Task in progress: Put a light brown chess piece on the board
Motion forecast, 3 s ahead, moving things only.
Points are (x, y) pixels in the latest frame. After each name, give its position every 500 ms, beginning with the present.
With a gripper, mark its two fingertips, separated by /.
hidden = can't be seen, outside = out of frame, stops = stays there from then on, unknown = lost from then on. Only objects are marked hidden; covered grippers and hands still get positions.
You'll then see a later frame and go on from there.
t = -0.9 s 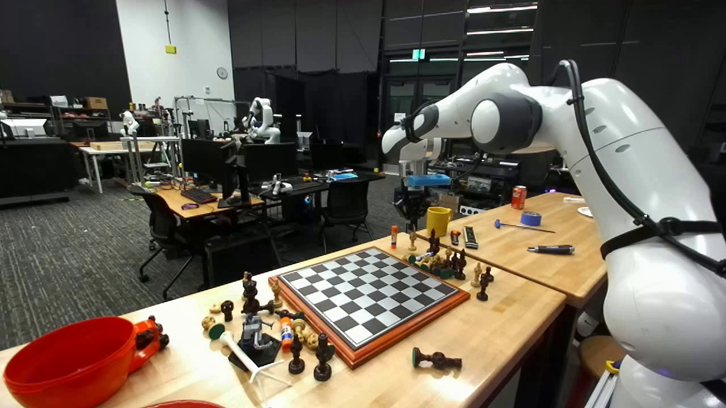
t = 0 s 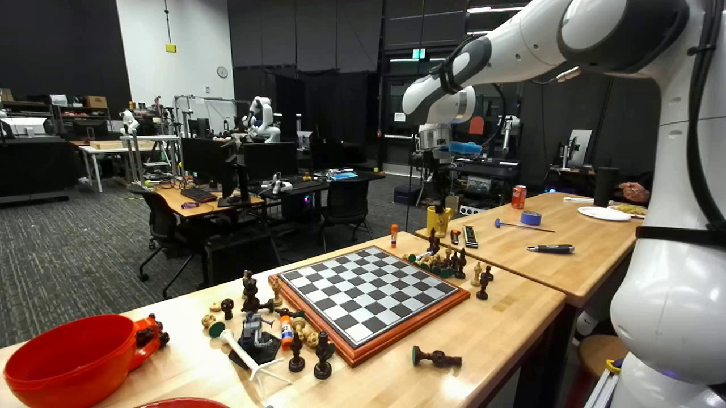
light brown chess piece: (440, 222) (432, 241) (411, 267) (400, 271) (389, 274) stops
gripper: (442, 213)/(440, 214) (433, 232)/(432, 232) (414, 252)/(413, 253) (392, 263)/(391, 265) (395, 244)/(391, 250) (429, 195)/(418, 201) (459, 173)/(444, 180)

